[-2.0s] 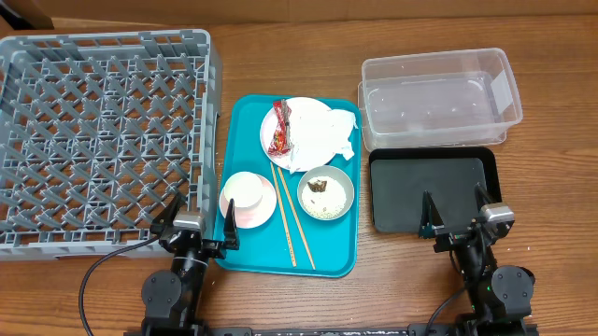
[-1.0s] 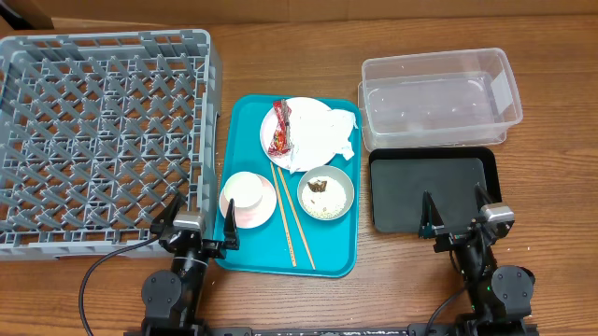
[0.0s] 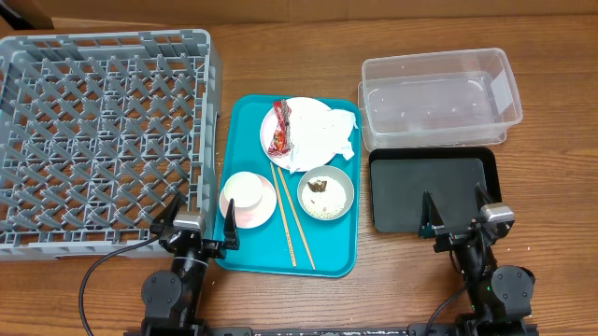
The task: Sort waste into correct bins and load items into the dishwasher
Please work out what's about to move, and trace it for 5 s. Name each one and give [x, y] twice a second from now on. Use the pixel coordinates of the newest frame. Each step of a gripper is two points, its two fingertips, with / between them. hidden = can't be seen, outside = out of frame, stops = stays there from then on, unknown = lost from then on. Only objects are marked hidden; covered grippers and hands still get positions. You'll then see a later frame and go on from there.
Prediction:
red snack wrapper: [279, 128] [279, 128] [279, 128] [279, 128] [279, 128] [279, 128] [279, 128] [279, 128] [280, 129] [284, 122] [293, 103]
white paper napkin: [306, 140] [306, 140] [306, 140] [306, 140] [306, 140] [306, 140] [306, 140] [306, 140] [306, 140] [306, 130] [306, 105]
robot's left gripper: [182, 195]/[231, 201] [182, 195]/[231, 201] [183, 197]/[231, 202] [181, 193]/[230, 195] [180, 193]/[230, 193] [177, 199]/[226, 197] [155, 202]/[205, 192] stops
robot's right gripper: [426, 193]/[475, 186] [426, 193]/[475, 186] [428, 195]/[472, 194] [428, 183]/[473, 185] [415, 163]/[460, 172] [408, 158]/[448, 166] [345, 111]/[390, 105] [287, 139]/[323, 127] [291, 148]/[309, 144] [297, 149]/[297, 149] [311, 123]/[311, 123]

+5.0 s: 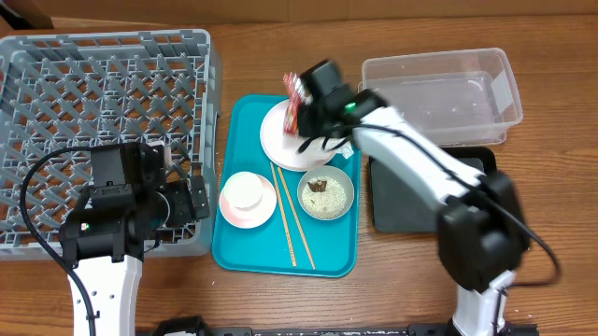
red snack wrapper: [293, 103] [393, 49] [409, 95] [415, 93] stops
white paper napkin: [306, 105] [411, 49] [419, 118] [420, 113] [420, 113] [420, 113] [420, 113] [420, 113] [420, 113] [420, 113] hidden
crumpled white napkin: [335, 133] [335, 133] [335, 133] [335, 133] [335, 133] hidden hidden [368, 84] [420, 108] [421, 106] hidden
robot's left gripper: [156, 202]/[205, 193] [155, 200]/[205, 190] [155, 198]/[205, 188] [155, 198]/[205, 188] [155, 198]/[205, 188] [155, 198]/[205, 188] [155, 198]/[205, 188] [155, 198]/[205, 188] [155, 197]/[204, 187] [154, 192]/[204, 183] [161, 183]/[210, 180]
robot's right gripper: [311, 123]/[311, 123] [402, 79]/[402, 79] [385, 68]/[419, 82] [320, 104]/[353, 108] [309, 132]/[338, 134] [317, 146]/[325, 146] [324, 150]/[324, 150] [377, 79]/[377, 79] [412, 82]/[441, 92] [463, 111]/[496, 128] [421, 149]/[456, 159]

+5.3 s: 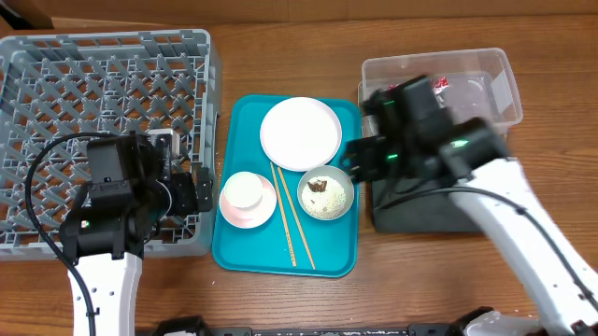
grey bowl: [325, 192] [325, 192] [325, 192] [329, 188] [361, 172] [392, 177] [405, 174] [418, 171] [425, 168] [409, 178] [375, 172]
white rice: [324, 198] [324, 198] [324, 198] [328, 193] [361, 176] [399, 183] [409, 191] [418, 199] [424, 204] [425, 202] [424, 197]
brown food scrap: [318, 186] hidden hidden hidden hidden [397, 174] [416, 183] [434, 192] [446, 197] stops
robot's right gripper: [341, 164]/[372, 157] [291, 195]/[311, 188] [294, 198]/[303, 195] [304, 197]/[305, 197] [338, 168]/[338, 168] [377, 166]/[377, 166] [400, 161]/[400, 161] [432, 152]/[432, 152] [438, 149]/[438, 149] [411, 166]/[411, 166] [364, 165]/[365, 165]

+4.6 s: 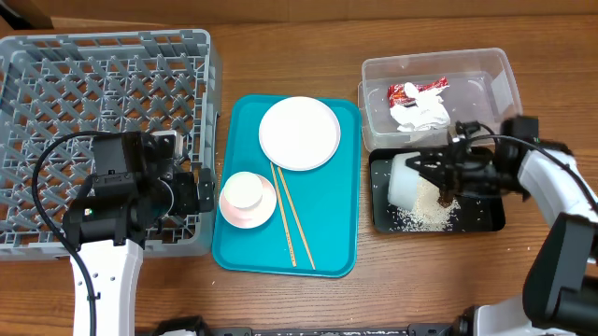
grey bowl: [405, 180] [368, 170] [316, 182] [318, 188] stops
white cup: [244, 190] [244, 190] [244, 190] [244, 190] [244, 190] [244, 190] [250, 199] [267, 180] [297, 139] [301, 127] [295, 131]
pink bowl: [248, 202] [248, 202] [248, 202] [248, 202] [248, 202] [248, 202] [248, 202] [254, 198] [259, 192] stops
wooden chopstick: [283, 215] [283, 215] [283, 215] [283, 215] [283, 215] [283, 215] [283, 215] [285, 214] [292, 212] stops
robot's left gripper: [166, 187]/[214, 184] [166, 187]/[214, 184] [166, 187]/[214, 184] [166, 187]/[214, 184] [166, 187]/[214, 184] [166, 187]/[214, 184] [166, 187]/[214, 184] [166, 187]/[214, 184] [203, 160]/[243, 167] [273, 139]/[297, 173] [281, 125]/[298, 161]
robot's right gripper: [405, 164]/[405, 164] [349, 170]/[349, 170] [296, 191]/[297, 191] [295, 203]/[304, 198] [264, 177]/[277, 170] [259, 192]/[269, 188] [266, 194]/[268, 193] [287, 175]/[287, 175] [345, 124]/[346, 124] [319, 132]/[319, 132] [318, 133]/[318, 133]

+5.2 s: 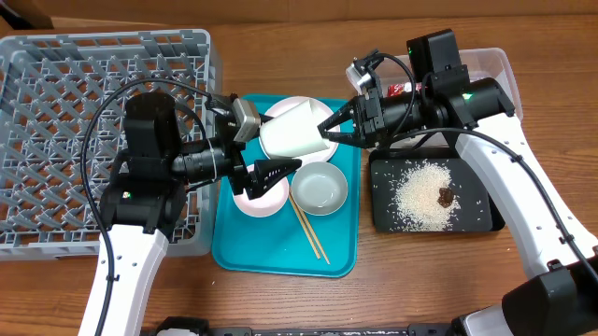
white cup: [295, 131] [295, 132] [295, 131] [293, 130] [284, 130] [218, 148] [152, 166] hidden hidden hidden [150, 193]
robot's left gripper: [282, 123]/[299, 161] [285, 121]/[300, 161] [286, 119]/[300, 163] [288, 125]/[298, 156] [271, 126]/[288, 149] [174, 160]/[203, 161] [123, 189]/[151, 177] [136, 201]/[161, 188] [120, 171]/[161, 151] [219, 149]/[262, 154] [266, 188]/[297, 203]
robot's right gripper: [318, 133]/[319, 133] [319, 134]/[319, 135] [318, 134]/[318, 134] [318, 134]/[318, 135] [333, 129]/[345, 136] [408, 141]/[429, 150] [450, 154]/[474, 164] stops

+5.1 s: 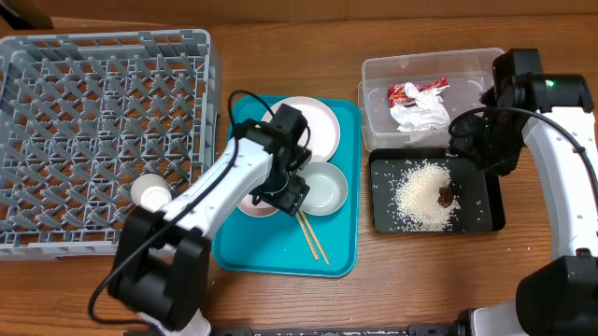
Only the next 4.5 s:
pink bowl: [261, 189] [241, 166] [214, 141] [172, 122] [163, 125] [150, 147] [144, 148] hidden [142, 148] [142, 148]
robot's left gripper: [267, 195]/[294, 209] [273, 208]/[273, 208] [227, 139]/[227, 139] [190, 125]/[190, 125] [167, 125]/[167, 125] [153, 146]/[167, 135] [115, 141]/[145, 127] [234, 125]/[272, 138] [328, 175]/[354, 202] [332, 207]/[332, 208]
robot's right gripper: [447, 154]/[476, 165] [447, 154]/[476, 166] [447, 154]/[476, 166] [447, 154]/[476, 166] [447, 154]/[476, 166] [447, 154]/[476, 166] [447, 154]/[476, 166] [455, 156]/[501, 178] [463, 155]/[509, 180] [463, 155]/[509, 180]

